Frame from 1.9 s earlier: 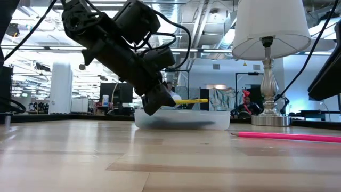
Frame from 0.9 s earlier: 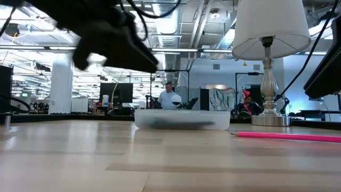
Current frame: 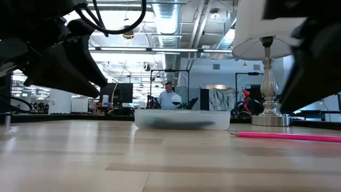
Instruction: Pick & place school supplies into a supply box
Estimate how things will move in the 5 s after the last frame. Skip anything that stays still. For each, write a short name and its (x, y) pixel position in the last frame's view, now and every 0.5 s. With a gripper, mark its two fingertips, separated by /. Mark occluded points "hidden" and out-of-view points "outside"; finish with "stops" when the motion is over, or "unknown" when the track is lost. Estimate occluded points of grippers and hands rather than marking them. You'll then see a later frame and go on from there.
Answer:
pink pencil: (296, 137) (296, 137) (296, 137) (296, 137) (296, 137) (296, 137) (295, 137) (276, 119) (219, 95) (187, 88) (181, 98)
robot's right gripper: (283, 111)/(281, 104) (286, 106)/(282, 100) (317, 115)/(312, 116) (298, 130)/(295, 130) (294, 142)/(292, 142) (295, 151)/(294, 151) (293, 142)/(293, 142) (261, 119)/(261, 119) (202, 85)/(202, 85) (179, 88)/(179, 88) (173, 92)/(174, 91)

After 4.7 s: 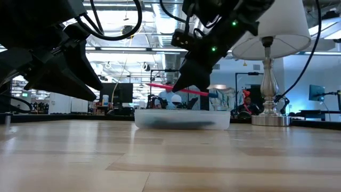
pink pencil: (182, 90) (180, 103) (179, 117) (178, 122) (178, 123) (186, 127) (200, 132) stops
translucent supply box with gray lid: (182, 119) (182, 119) (182, 119) (181, 120) (182, 121) (190, 123) (204, 127) stops
robot's left gripper: (101, 89)/(94, 98) (101, 89)/(94, 98) (100, 89)/(94, 98) (99, 90)/(92, 99) (98, 90)/(92, 100) (98, 89)/(95, 97) (101, 95)/(100, 103) (100, 107)/(102, 114) (108, 108)/(109, 116) (123, 119)/(122, 126) (129, 120)/(128, 126)
robot's right gripper: (173, 88)/(173, 88) (172, 93)/(175, 91) (172, 114)/(174, 112) (172, 116)/(174, 113) (172, 119)/(174, 117) (181, 123)/(180, 120) (189, 121)/(186, 118) (177, 81)/(174, 78) (233, 34)/(219, 39) (320, 65)/(289, 69) (299, 133)/(282, 128)

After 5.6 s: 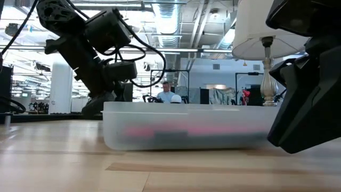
translucent supply box with gray lid: (208, 126) (210, 126) (211, 125) (212, 125) (212, 125) (212, 125) (210, 125) (208, 124) (207, 120) (206, 113) (206, 106)
robot's left gripper: (130, 118)/(129, 123) (131, 109)/(130, 114) (130, 109)/(128, 115) (130, 109)/(128, 115) (130, 109)/(128, 115) (130, 109)/(129, 115) (134, 108)/(132, 113) (134, 108)/(132, 113) (134, 105)/(132, 111) (135, 93)/(134, 96) (135, 85)/(133, 89)
robot's right gripper: (283, 147)/(272, 142) (272, 145)/(264, 141) (288, 154)/(278, 149) outside outside/(337, 153) (305, 147)/(300, 141) (297, 142)/(293, 136) (287, 140)/(284, 135) stops

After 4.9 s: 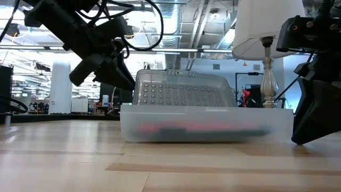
pink pencil: (202, 127) (201, 126) (200, 126) (199, 126) (197, 126) (196, 126) (188, 126) (179, 125) (173, 125) stops
translucent supply box with gray lid: (206, 107) (205, 102) (205, 97) (204, 93) (202, 101) (201, 114) (193, 114) (183, 113) (177, 113) stops
robot's left gripper: (135, 86)/(134, 89) (134, 84)/(132, 87) (136, 78)/(134, 81) (134, 76)/(131, 80) (132, 70)/(128, 73) (126, 71)/(120, 74) (138, 51)/(134, 53) (154, 41)/(152, 40) (157, 88)/(156, 89) (160, 88)/(158, 89) (187, 95)/(186, 95)
robot's right gripper: (288, 140)/(285, 135) (287, 140)/(284, 135) (287, 140)/(284, 135) (287, 140)/(284, 135) (281, 140)/(279, 135) (281, 140)/(279, 135) (272, 138)/(269, 133) (261, 136)/(260, 132) (252, 134)/(251, 130) stops

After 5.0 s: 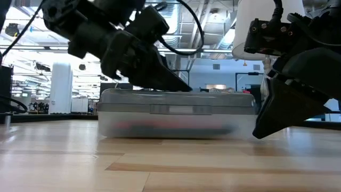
pink pencil: (174, 125) (171, 125) (165, 124) (162, 124) stops
translucent supply box with gray lid: (177, 114) (175, 115) (169, 114) (165, 114) stops
robot's left gripper: (187, 95)/(186, 95) (191, 91)/(189, 92) (172, 83)/(171, 84) (156, 93)/(155, 95) (145, 10)/(142, 9) outside outside outside outside outside outside
robot's right gripper: (252, 134)/(251, 131) (256, 134)/(255, 130) (252, 132)/(251, 129) (243, 128)/(242, 124) (246, 115)/(242, 111) outside outside outside outside outside outside

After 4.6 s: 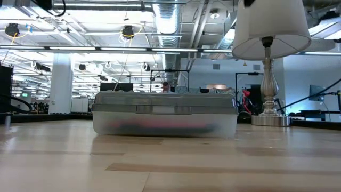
robot's left gripper: outside outside outside (86, 16)/(84, 12) (93, 34)/(92, 31) (90, 25)/(89, 22) (91, 32)/(89, 29) (93, 41)/(92, 39) (91, 41)/(89, 38) (91, 46)/(88, 43) (92, 50)/(90, 48)
robot's right gripper: outside outside/(242, 0) (252, 4)/(248, 8) (245, 9)/(241, 13) (246, 17)/(242, 21) (267, 6)/(262, 10) (277, 21)/(271, 25) (276, 23)/(271, 27) (276, 23)/(271, 27) (274, 28)/(270, 32) (273, 44)/(268, 47)

